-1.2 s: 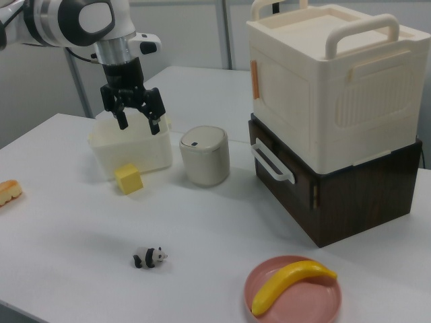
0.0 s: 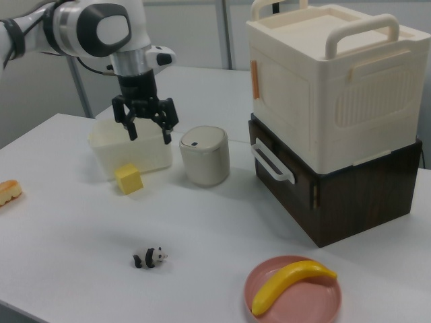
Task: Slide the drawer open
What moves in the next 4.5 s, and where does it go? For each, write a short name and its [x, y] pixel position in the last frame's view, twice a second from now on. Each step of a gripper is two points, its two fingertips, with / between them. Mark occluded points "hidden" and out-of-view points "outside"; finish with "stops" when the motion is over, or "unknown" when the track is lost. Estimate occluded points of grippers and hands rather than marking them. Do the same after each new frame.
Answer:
dark wooden drawer with white handle: [303, 162] [303, 162] [303, 162] [303, 162] [302, 163] [300, 164] [296, 165] [282, 169] [268, 173] [265, 174]
gripper: [169, 144]/[137, 141] [203, 143]/[168, 149] [247, 146]/[215, 158] [278, 154]/[249, 173] [269, 163]/[260, 170] [267, 164]/[263, 167] [262, 166]/[258, 169] [236, 175]/[232, 178] [227, 164]/[213, 175] [187, 144]/[156, 159]

